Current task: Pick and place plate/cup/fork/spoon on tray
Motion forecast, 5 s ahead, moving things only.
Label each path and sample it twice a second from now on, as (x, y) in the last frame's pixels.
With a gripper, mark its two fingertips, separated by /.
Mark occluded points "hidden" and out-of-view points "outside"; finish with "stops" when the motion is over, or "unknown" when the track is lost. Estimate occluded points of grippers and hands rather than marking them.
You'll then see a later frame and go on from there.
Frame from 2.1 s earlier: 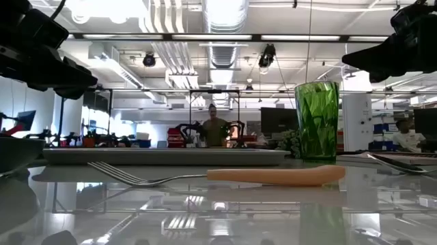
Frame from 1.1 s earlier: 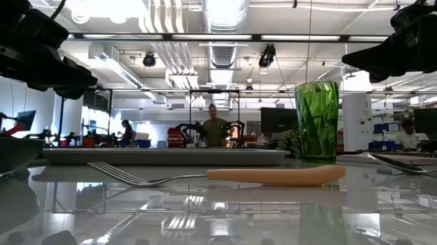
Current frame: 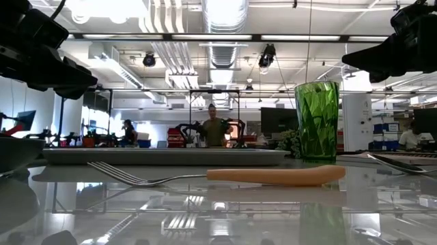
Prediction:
robot's left gripper: (93, 83)/(93, 83) (94, 78)/(94, 78) (99, 6)/(99, 6) outside outside outside outside outside outside stops
robot's right gripper: (341, 71)/(341, 71) (341, 71)/(341, 71) (339, 63)/(339, 63) (335, 36)/(335, 36) (328, 13)/(328, 13) (320, 14)/(320, 14) (339, 45)/(339, 45) (318, 56)/(318, 56) (305, 71)/(305, 71) (317, 71)/(319, 76) (314, 82)/(314, 86)

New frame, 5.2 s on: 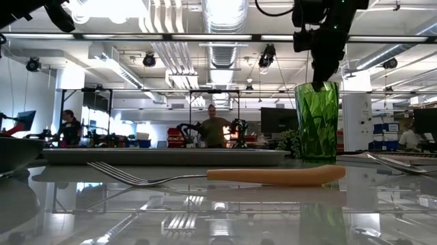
green textured cup: (318, 122) (312, 111) (306, 100) (286, 104) (262, 113) (238, 122) (233, 125) stops
robot's right gripper: (314, 87)/(314, 91) (314, 98)/(314, 100) (308, 74)/(308, 74) (279, 68)/(279, 68) (242, 75)/(242, 75) (240, 98)/(240, 98) (240, 102)/(240, 102) (236, 95)/(240, 98) (237, 56)/(241, 60) outside/(254, 6) (292, 23)/(289, 27)

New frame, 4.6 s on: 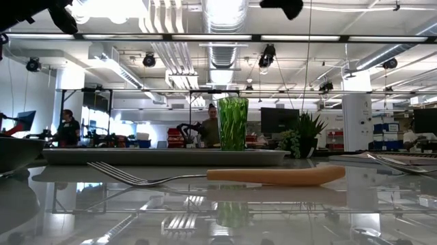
robot's left gripper: outside outside outside outside (152, 19)/(152, 19) outside outside outside outside outside outside
robot's right gripper: outside/(262, 6) (298, 27)/(295, 31) (312, 15)/(309, 18) (323, 0)/(319, 3) outside outside outside outside outside outside outside/(323, 1)

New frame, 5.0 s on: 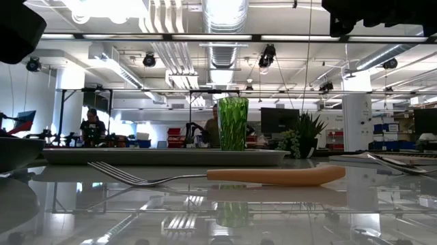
dark round plate: (14, 154) (15, 154) (27, 121) (62, 86) (106, 45) (140, 56) (145, 100) (140, 134) (139, 140) stops
robot's left gripper: outside outside outside outside outside (165, 9)/(165, 9) (161, 91)/(161, 91) (161, 124)/(161, 124) (159, 133)/(159, 133) stops

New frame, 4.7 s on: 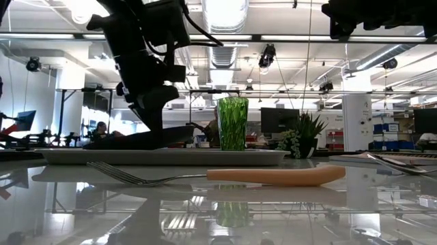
fork with yellowish handle: (414, 166) (414, 166) (414, 166) (414, 166) (414, 166) (414, 166) (414, 166) (414, 166) (413, 166) (395, 149) (330, 73)
robot's left gripper: (159, 133)/(159, 133) (158, 133)/(159, 134) (162, 128)/(165, 129) (186, 41)/(188, 38) (165, 3)/outside outside outside outside outside stops
robot's right gripper: (326, 4)/(323, 6) (326, 4)/(323, 6) (326, 4)/(323, 7) (324, 13)/(320, 15) (337, 12)/(333, 18) (422, 97)/(424, 100) outside outside outside outside (306, 78)/(308, 79)

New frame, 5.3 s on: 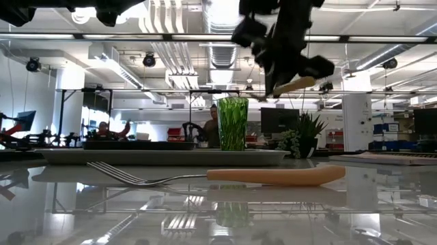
fork with yellowish handle: (283, 89) (251, 126) (249, 138) (248, 151) (249, 151) (250, 155) hidden hidden hidden hidden hidden
robot's right gripper: (272, 95)/(274, 96) (246, 127)/(248, 128) (243, 136)/(245, 136) (249, 153)/(251, 153) (250, 153)/(253, 153) (245, 151)/(257, 152) (240, 141)/(248, 142) (233, 145)/(233, 145) (249, 155)/(249, 155) (236, 124)/(236, 124) (237, 93)/(237, 93)

